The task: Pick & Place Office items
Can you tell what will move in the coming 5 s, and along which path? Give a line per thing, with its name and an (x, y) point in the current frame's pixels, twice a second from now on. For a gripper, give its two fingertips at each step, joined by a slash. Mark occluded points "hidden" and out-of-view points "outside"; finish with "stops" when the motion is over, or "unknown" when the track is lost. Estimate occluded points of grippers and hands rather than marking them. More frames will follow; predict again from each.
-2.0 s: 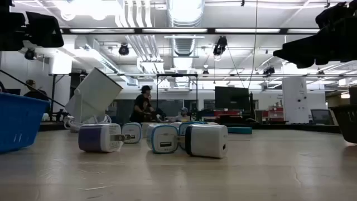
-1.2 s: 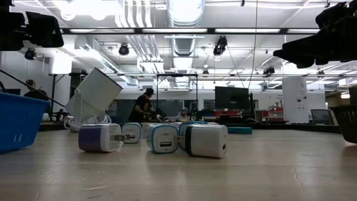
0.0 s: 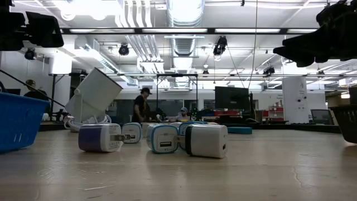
robot's right gripper: (282, 44)/(274, 51) (283, 43)/(274, 51) (283, 38)/(274, 51) (275, 41)/(272, 55) (264, 47)/(265, 58) (247, 51)/(250, 59) (242, 49)/(244, 57) (243, 53)/(241, 56) (239, 57)/(234, 55) (238, 59)/(230, 55) (233, 72)/(222, 69)

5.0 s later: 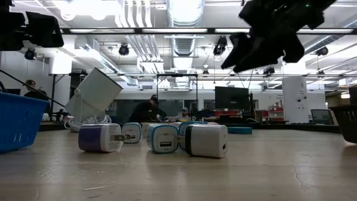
red and white USB charger: hidden hidden hidden hidden hidden hidden hidden hidden hidden (205, 124) (203, 102)
robot's right gripper: (233, 72)/(222, 69) (226, 87)/(210, 83) (219, 110)/(202, 105) (217, 125)/(200, 118) (218, 131)/(200, 124) (215, 139)/(198, 132) (213, 139)/(200, 133) (208, 137)/(200, 133) (204, 135)/(196, 131) (203, 132)/(195, 128) (198, 108)/(192, 106)

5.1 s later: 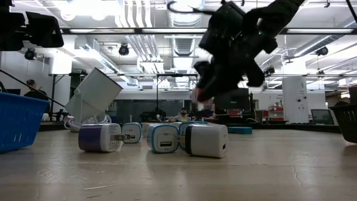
red and white USB charger: (202, 97) (216, 61) (246, 40) (278, 49) (321, 53) (355, 69) hidden hidden hidden hidden hidden
robot's right gripper: (197, 99)/(191, 97) (205, 51)/(201, 54) (242, 35)/(237, 43) (275, 48)/(270, 57) (319, 55)/(314, 64) outside outside outside outside outside outside

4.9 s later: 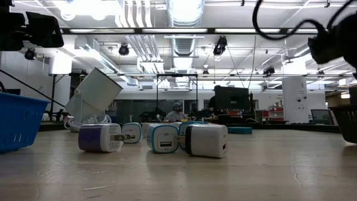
red and white USB charger: (214, 132) (214, 132) (214, 132) (214, 132) (214, 132) (214, 132) (214, 132) (214, 132) (218, 128) (260, 92) (303, 56)
robot's right gripper: outside (296, 53)/(297, 64) (242, 57)/(249, 67) (213, 83)/(222, 90) (200, 100)/(211, 104) (199, 112)/(211, 116) (198, 136)/(211, 139) (201, 138)/(209, 140) (204, 129)/(212, 131) (223, 87)/(229, 90) (288, 56)/(290, 61)

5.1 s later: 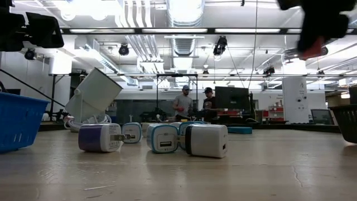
robot's right gripper: (304, 52)/(305, 58) outside outside outside outside (337, 71)/(343, 82) (290, 49)/(294, 61) (255, 39)/(255, 46) (227, 42)/(228, 48) (195, 88)/(198, 93) (193, 103)/(195, 108)

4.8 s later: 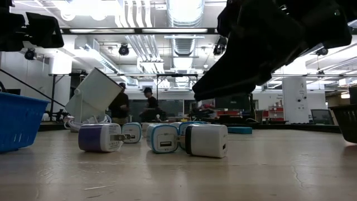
teal and white dual-port USB charger: (194, 136) (194, 136) (193, 136) (195, 136) (214, 135) (258, 134) (278, 134) (290, 134) (292, 134) (282, 130) (269, 131)
robot's right gripper: (193, 92)/(195, 98) (190, 112)/(193, 116) (192, 121)/(194, 126) (195, 124)/(197, 128) (213, 127)/(215, 130) (259, 127)/(260, 130) (283, 112)/(283, 116) (275, 91)/(279, 100) (277, 98)/(286, 109) (287, 132)/(295, 137) (286, 132)/(293, 136)

